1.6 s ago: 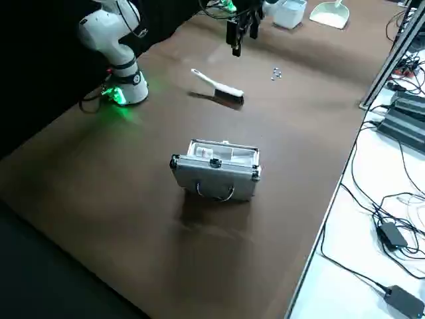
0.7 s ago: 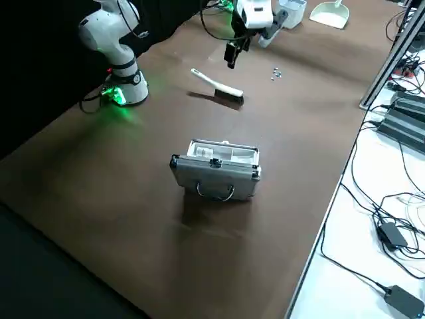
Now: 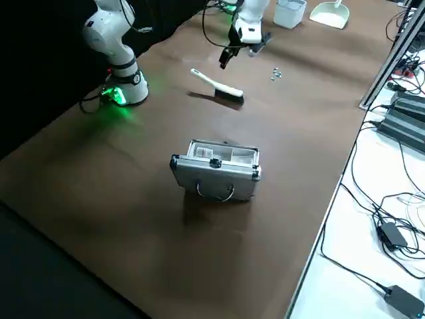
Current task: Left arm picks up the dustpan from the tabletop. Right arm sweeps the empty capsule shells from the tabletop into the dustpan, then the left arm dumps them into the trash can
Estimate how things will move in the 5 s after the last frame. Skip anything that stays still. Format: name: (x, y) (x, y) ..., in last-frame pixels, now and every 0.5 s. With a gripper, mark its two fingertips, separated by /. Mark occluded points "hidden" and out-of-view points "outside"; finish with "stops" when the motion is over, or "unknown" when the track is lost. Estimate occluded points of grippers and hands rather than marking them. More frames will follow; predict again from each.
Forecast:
left gripper: (222, 68)/(234, 54) (214, 72)/(224, 60) (206, 76)/(215, 65) (204, 78)/(212, 67) (205, 81)/(212, 70) (206, 85)/(212, 74) (206, 85)/(211, 77) (206, 84)/(210, 78) (207, 84)/(210, 79) (208, 83)/(210, 79) (212, 80)/(214, 76)

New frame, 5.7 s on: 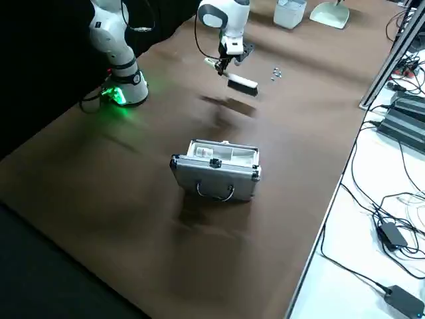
white hand brush with black bristles: (233, 78) (244, 79) (253, 81) (255, 83) (256, 84) (258, 79) (260, 74) (261, 72) (261, 71) (263, 69) (265, 66)
pale green dustpan: (331, 13) (330, 13) (330, 12) (329, 13) (326, 17) (314, 30) (302, 42) (294, 49) (292, 51) (290, 55) (289, 56)
left gripper: (220, 74)/(222, 70) (230, 74)/(233, 70) (239, 75)/(243, 70) (240, 77)/(244, 72) (242, 77)/(245, 73) (244, 73)/(248, 69) (247, 69)/(250, 65) (248, 67)/(251, 63) (248, 67)/(252, 63) (250, 64)/(254, 61) (252, 61)/(256, 57)
right gripper: (337, 1)/(341, 1) (336, 0)/(341, 1) (336, 0)/(341, 1) (339, 0)/(344, 1) (337, 3)/(343, 4) (325, 11)/(331, 13) (312, 19)/(318, 21) (304, 24)/(310, 26) (302, 26)/(308, 28) (301, 32)/(307, 34) (301, 35)/(307, 37)

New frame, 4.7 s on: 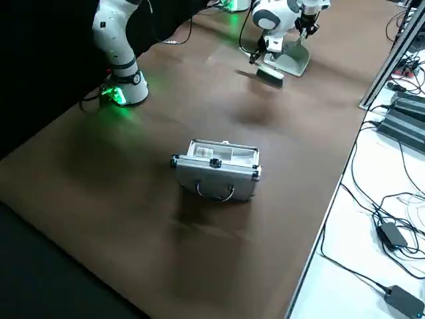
white hand brush with black bristles: (264, 68) (265, 64) (267, 60) (268, 56) (271, 52) (274, 47) (278, 44) (284, 44) (291, 44) (299, 46) (293, 50)
pale green dustpan: (289, 56) (289, 56) (289, 56) (289, 56) (289, 56) (289, 56) (289, 56) (289, 56) (290, 56) (293, 56) (302, 44)
left gripper: (251, 64)/(254, 60) (253, 59)/(256, 56) (255, 55)/(258, 51) (257, 51)/(260, 47) (260, 47)/(262, 43) (262, 43)/(265, 39) (265, 41)/(268, 37) (271, 41)/(273, 37) (277, 42)/(280, 37) (284, 43)/(287, 38) (277, 45)/(280, 41)
right gripper: (301, 35)/(307, 37) (301, 35)/(307, 37) (300, 35)/(306, 37) (300, 35)/(306, 37) (300, 35)/(306, 37) (300, 35)/(306, 37) (300, 35)/(306, 37) (301, 36)/(307, 38) (302, 36)/(308, 38) (305, 35)/(311, 37) (315, 26)/(321, 28)

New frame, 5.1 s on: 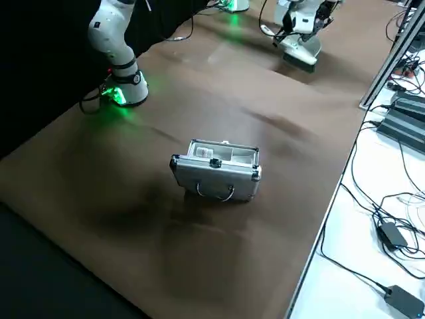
white hand brush with black bristles: (292, 51) (266, 63) (248, 70) (233, 76) (219, 82) (220, 87) (220, 92) stops
pale green dustpan: (304, 41) (319, 21) (325, 12) (330, 6) (334, 1) (330, 0) (326, 0) (319, 0) (311, 0) (308, 0) hidden
left gripper: (275, 46)/(278, 41) (250, 56)/(253, 52) (233, 64)/(236, 60) (218, 71)/(221, 67) (205, 78)/(207, 74) (205, 83)/(208, 79) (206, 88)/(209, 84) stops
right gripper: (317, 24)/(323, 26) (327, 12)/(334, 14) outside outside outside outside outside outside outside outside outside

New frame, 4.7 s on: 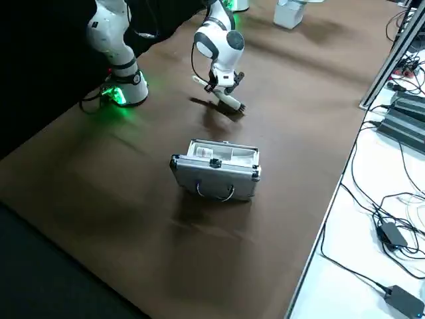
pale green dustpan: (307, 0) hidden hidden (297, 0) stops
left gripper: (207, 91)/(210, 86) (208, 89)/(211, 85) (208, 90)/(211, 86) (207, 91)/(211, 87) (207, 91)/(211, 86) (207, 89)/(211, 85) (207, 89)/(211, 83) (207, 89)/(212, 82) (207, 89)/(212, 81) (207, 88)/(217, 77) (214, 81)/(225, 69)

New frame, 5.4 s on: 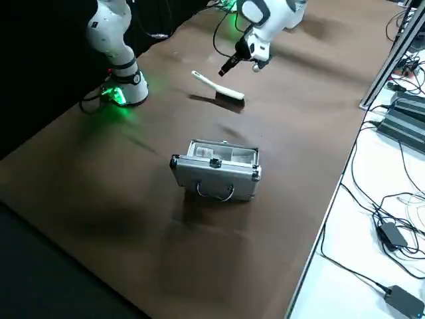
left gripper: (220, 75)/(233, 62) (233, 67)/(246, 53) (245, 59)/(260, 43) (242, 37)/(258, 21) (237, 22)/(254, 5) (234, 28)/(250, 11) (231, 34)/(247, 18) (230, 37)/(246, 21) (230, 40)/(246, 24) stops

